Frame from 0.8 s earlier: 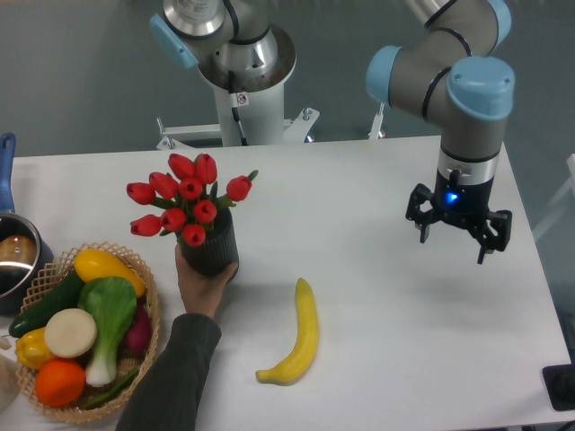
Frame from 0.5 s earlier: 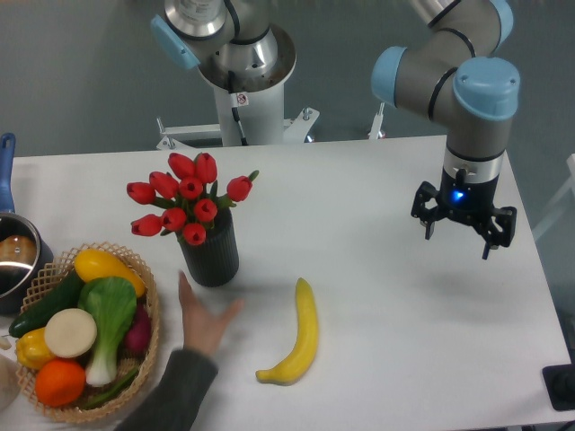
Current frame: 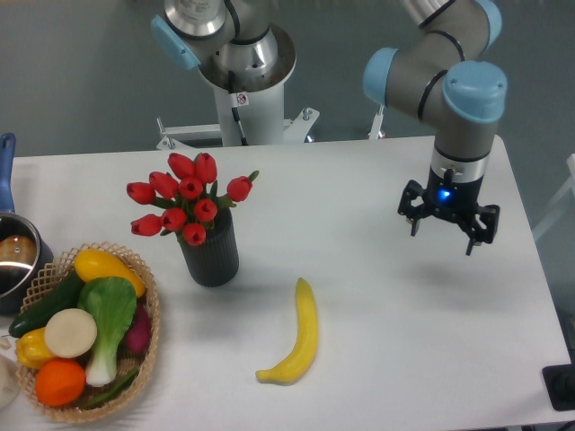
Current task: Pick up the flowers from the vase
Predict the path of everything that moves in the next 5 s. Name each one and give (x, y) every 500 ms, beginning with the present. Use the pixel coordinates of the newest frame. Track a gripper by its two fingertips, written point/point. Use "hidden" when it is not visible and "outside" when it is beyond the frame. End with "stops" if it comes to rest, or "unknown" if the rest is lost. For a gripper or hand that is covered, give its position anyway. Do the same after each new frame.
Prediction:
red tulip bouquet: (190, 203) (190, 203) (190, 203) (190, 203) (189, 202) (181, 201) (179, 198) (185, 188) (194, 173) (263, 150) (331, 163)
gripper: (466, 246)/(416, 230) (399, 243)/(351, 222) (323, 230)/(278, 202) (261, 214)/(221, 184) (223, 216)/(186, 180) (187, 211)/(186, 210) (196, 212)/(196, 212) (192, 198)/(192, 198) (195, 185)/(195, 185) (243, 156)/(243, 156) (331, 180)/(331, 180)

